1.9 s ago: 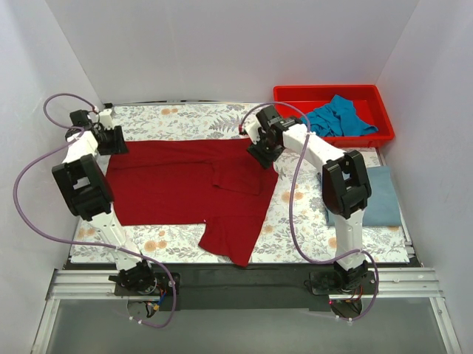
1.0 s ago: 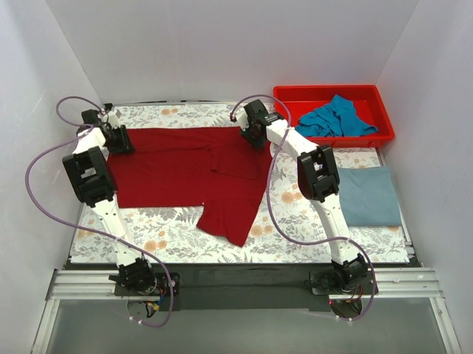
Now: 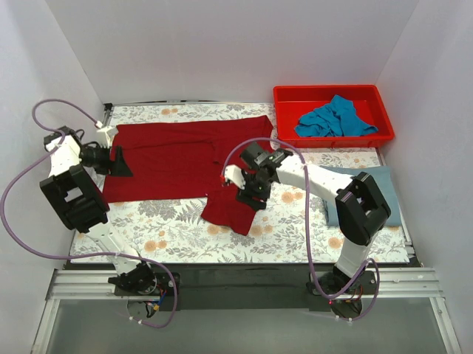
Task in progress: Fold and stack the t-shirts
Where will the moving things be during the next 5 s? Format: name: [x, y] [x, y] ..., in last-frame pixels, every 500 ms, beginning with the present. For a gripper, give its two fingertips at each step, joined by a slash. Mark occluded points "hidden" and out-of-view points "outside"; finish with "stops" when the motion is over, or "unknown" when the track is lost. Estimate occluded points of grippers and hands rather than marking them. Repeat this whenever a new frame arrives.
dark red t-shirt: [194, 166] [194, 166] [194, 166] [195, 166] [196, 167] [196, 167] [196, 167] [196, 168] [195, 168] [193, 160] [191, 155]
robot's left gripper: [127, 178]/[137, 168] [131, 188]/[142, 180] [125, 190]/[137, 184] [123, 205]/[131, 205] [115, 206]/[122, 208] [114, 211]/[120, 213] [113, 209]/[118, 211] [116, 215]/[116, 215] [108, 204]/[108, 204] [107, 186]/[107, 186] [106, 176]/[106, 176]
robot's right gripper: [255, 208]/[257, 194] [252, 205]/[256, 192] [253, 204]/[254, 203] [261, 201]/[261, 201] [263, 203]/[263, 203] [263, 202]/[263, 202] [263, 202]/[263, 202] [263, 198]/[263, 198] [265, 186]/[265, 186] [259, 160]/[259, 160] [254, 143]/[254, 143]

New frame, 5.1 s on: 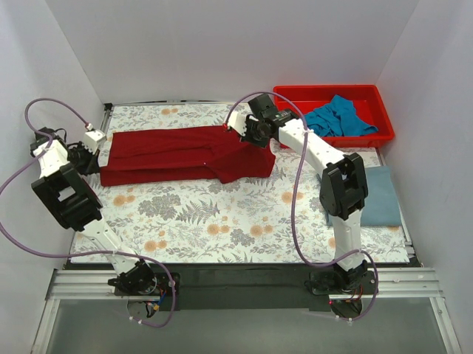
dark red t-shirt: [191, 154] [191, 153] [191, 153] [191, 152] [191, 152] [191, 152] [191, 152] [194, 163] [198, 170] stops
robot's left gripper: [106, 173]/[106, 173] [111, 165]/[111, 165] [113, 165]/[113, 165] [113, 168]/[116, 168] [115, 166]/[122, 161] [122, 175]/[129, 169] [121, 176]/[123, 174] [121, 188]/[121, 188] [147, 174]/[156, 172] [220, 200]/[226, 209] [229, 201]/[233, 209]
robot's right gripper: [254, 142]/[254, 142] [257, 138]/[257, 138] [255, 137]/[255, 137] [255, 135]/[255, 133] [260, 139]/[265, 133] [260, 161]/[265, 157] [264, 170]/[265, 169] [272, 188]/[272, 188] [269, 186]/[274, 181] [273, 180]/[280, 177] [271, 182]/[276, 180]

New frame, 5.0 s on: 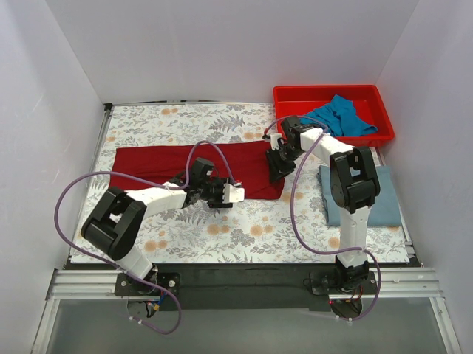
dark red t-shirt: [199, 172] [199, 172] [199, 172] [200, 172] [200, 172] [200, 172] [200, 172] [196, 172] [182, 156] [185, 155] [198, 173]
robot's left gripper: [229, 201]/[233, 209] [233, 197]/[233, 197] [229, 171]/[229, 171] [222, 162]/[222, 162] [218, 161]/[218, 161] [212, 167]/[216, 171] [173, 151]/[178, 150] [153, 162]/[157, 160] [149, 174]/[153, 172] [162, 185]/[164, 185] [198, 215]/[199, 216]
robot's right gripper: [271, 182]/[276, 180] [271, 177]/[271, 177] [267, 157]/[267, 157] [262, 146]/[262, 146] [263, 151]/[263, 151] [261, 166]/[266, 164] [254, 171]/[256, 169] [255, 184]/[256, 183] [246, 142]/[248, 139] [252, 129]/[265, 113] [266, 146]/[283, 130]

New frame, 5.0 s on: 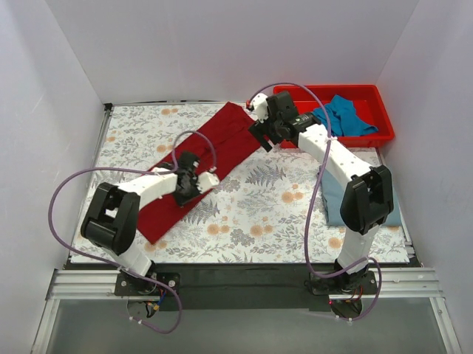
dark red t-shirt: [197, 172] [206, 186] [206, 184] [214, 166] [217, 163] [221, 165] [226, 170] stops
robot's left gripper: [187, 209]/[189, 209] [226, 189]/[228, 189] [183, 167]/[185, 166] [178, 177]/[180, 176] [191, 194]/[194, 193] [204, 215]/[206, 215] [201, 211]/[217, 217] [199, 226]/[210, 240] [201, 243]/[206, 251] [206, 243]/[206, 244] [208, 248]/[208, 248]
robot's right gripper: [264, 142]/[281, 126] [264, 154]/[272, 147] [243, 163]/[245, 161] [242, 132]/[244, 130] [255, 123]/[260, 113] [254, 134]/[269, 114] [262, 155]/[275, 131] [255, 220]/[249, 195] [262, 236]/[257, 220] [255, 229]/[254, 228] [255, 240]/[255, 240]

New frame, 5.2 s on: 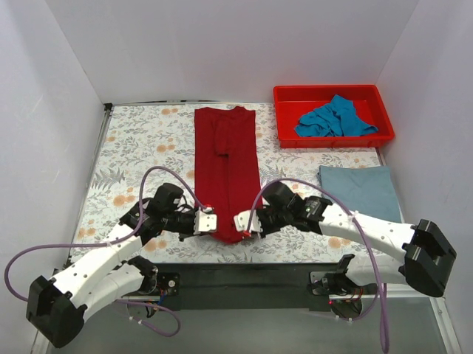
dark red t-shirt: [227, 174] [227, 161] [227, 154] [226, 153] [224, 153] [224, 153] [224, 153] [223, 149] [221, 153] [222, 175] [223, 185]
robot's left gripper: [209, 240]/[209, 240] [205, 188]/[205, 188] [208, 162]/[208, 162] [204, 162]/[204, 162] [194, 168]/[199, 173] [198, 195]/[202, 199] [199, 201]/[202, 204] [200, 200]/[200, 200] [197, 180]/[197, 180] [194, 202]/[194, 203] [196, 174]/[196, 174]
robot's right gripper: [254, 224]/[254, 224] [250, 175]/[250, 175] [248, 153]/[248, 153] [249, 155]/[248, 141] [254, 159]/[254, 149] [250, 196]/[250, 188] [252, 200]/[251, 190] [253, 191]/[253, 191] [254, 163]/[254, 163] [258, 187]/[258, 187] [252, 162]/[252, 162]

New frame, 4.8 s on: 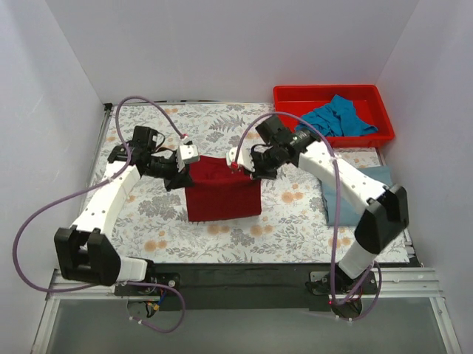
dark red t-shirt: [223, 189] [222, 178] [223, 191] [226, 223] [227, 218] [235, 200] [236, 197] [236, 198] [236, 198] [236, 195] [234, 187]
robot's left gripper: [196, 190]/[196, 190] [195, 160]/[195, 160] [198, 168]/[198, 168] [199, 205]/[199, 205] [201, 193]/[203, 193] [199, 170]/[204, 168] [226, 198]/[233, 187] [226, 216]/[231, 202] [225, 185]/[230, 175] [221, 172]/[224, 162] [223, 193]/[226, 183]
robot's right gripper: [254, 177]/[254, 177] [246, 148]/[246, 148] [247, 160]/[247, 160] [254, 200]/[254, 200] [255, 190]/[255, 190] [256, 167]/[261, 151] [244, 190]/[252, 179] [248, 211]/[256, 214] [242, 177]/[250, 173] [244, 170]/[252, 170] [238, 182]/[245, 180]

